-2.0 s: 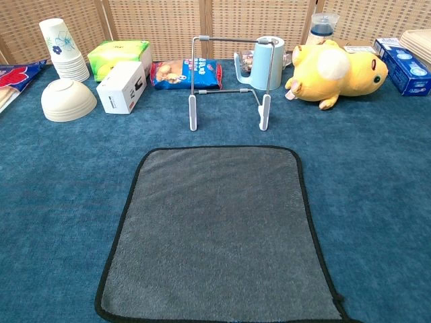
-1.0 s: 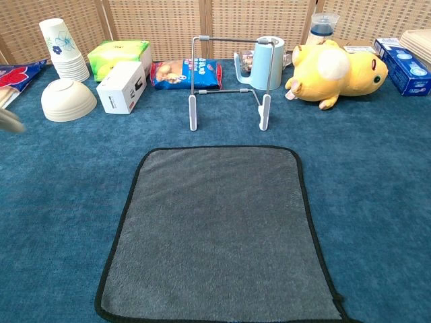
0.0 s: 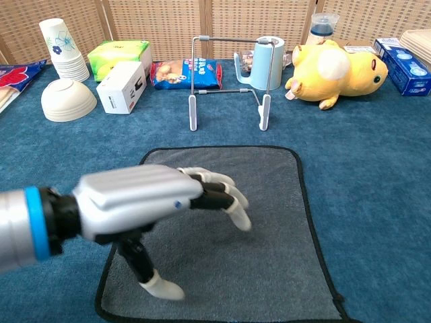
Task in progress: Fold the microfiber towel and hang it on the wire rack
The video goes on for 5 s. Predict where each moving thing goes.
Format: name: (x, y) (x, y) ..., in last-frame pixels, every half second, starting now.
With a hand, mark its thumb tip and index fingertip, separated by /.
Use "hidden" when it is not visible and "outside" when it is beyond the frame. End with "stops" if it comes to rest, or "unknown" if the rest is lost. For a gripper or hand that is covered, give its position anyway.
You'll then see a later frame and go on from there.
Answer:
grey and blue microfiber towel: (220, 237) (220, 237) (220, 237) (220, 237) (220, 237) (220, 237) (220, 236) (220, 234) (220, 230) (220, 223) (217, 210)
left robot hand: (183, 295)/(249, 229) (210, 315)/(269, 257) (224, 322)/(278, 264) (229, 322)/(282, 258) (232, 322)/(286, 264) (234, 321)/(284, 265) (234, 316)/(281, 257) (238, 296)/(273, 256) (240, 275)/(259, 254) (239, 249)/(241, 243) (237, 206)/(239, 201)

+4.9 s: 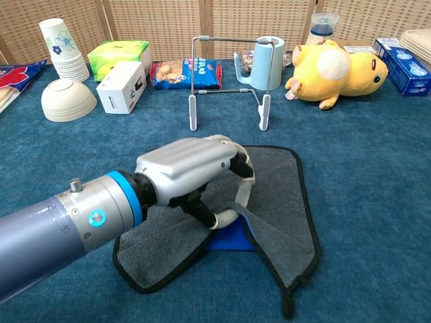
grey and blue microfiber towel: (218, 213) (215, 199) (216, 190) (217, 184) stops
left robot hand: (238, 213)/(240, 208) (233, 180)/(235, 176) (234, 167)/(236, 163) (236, 160)/(238, 156) (235, 162)/(251, 137) (231, 161)/(256, 116) (233, 161)/(262, 100) (229, 159)/(258, 92) (217, 161)/(244, 101) (187, 180)/(218, 129) (139, 209)/(175, 164)

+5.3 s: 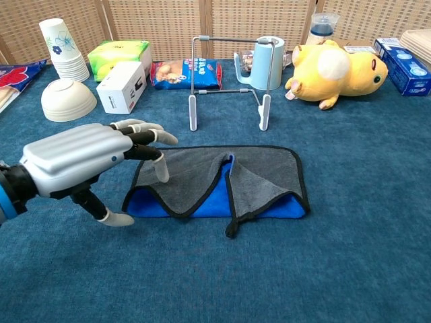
left robot hand: (133, 221)/(165, 181) (159, 214)/(178, 184) (172, 199)/(176, 188) (175, 178)/(171, 167) (168, 160)/(163, 142) (165, 161)/(172, 138) (162, 159)/(176, 108) (158, 154)/(172, 102) (160, 157)/(174, 105) (174, 159)/(190, 106) (196, 188)/(223, 138)

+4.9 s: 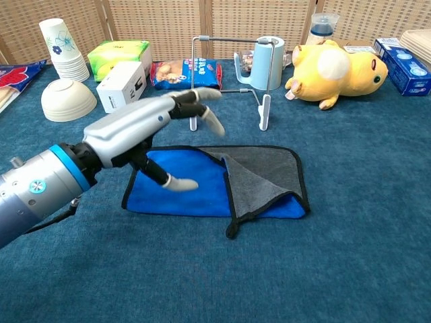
left robot hand: (198, 185)/(223, 135) (170, 190)/(201, 138) (72, 155)/(95, 100) (0, 114)/(8, 62) outside outside outside outside outside outside outside
right robot hand: outside outside outside (362, 202)/(309, 140) (291, 206)/(243, 153) (261, 213)/(217, 167) (259, 214)/(215, 172) (261, 211)/(216, 172) (264, 205)/(220, 171) (266, 200)/(226, 175) (261, 200)/(235, 188)

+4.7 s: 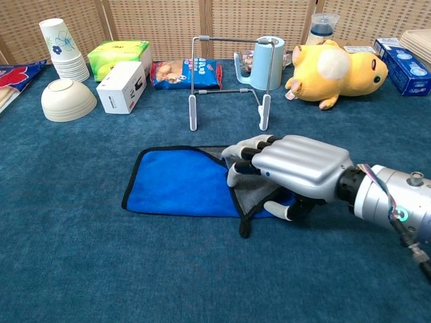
left robot hand: outside outside outside outside outside outside outside outside outside (17, 144)/(36, 89) (49, 156)/(85, 105)
right robot hand: (265, 205)/(230, 186) (259, 197)/(237, 189) (256, 186)/(246, 187) (265, 165)/(259, 164) (270, 158)/(257, 149) (277, 150)/(255, 125) (281, 145)/(252, 104) (287, 149)/(254, 103) (313, 141)/(280, 91) (367, 118)/(335, 60) (414, 104)/(382, 39)

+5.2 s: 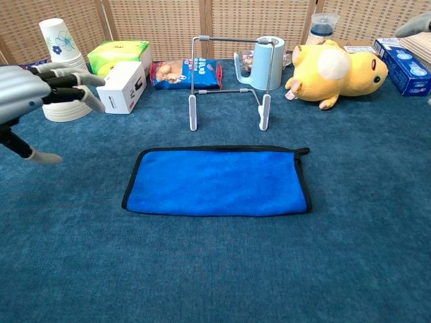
grey and blue microfiber towel: (217, 181) (217, 181) (217, 181) (217, 181) (217, 181) (217, 181) (217, 181) (219, 181) (222, 181) (223, 174) (205, 123)
left robot hand: (62, 160)/(103, 111) (100, 182)/(145, 141) (121, 190)/(166, 151) (128, 180)/(172, 143) (135, 181)/(178, 145) (141, 181)/(184, 144) (146, 180)/(187, 146) (154, 180)/(183, 155) (164, 178)/(174, 169) (159, 146)/(163, 141) (159, 72)/(164, 65)
right robot hand: (428, 102)/(396, 35) (430, 91)/(422, 24) outside outside outside outside outside outside outside outside outside

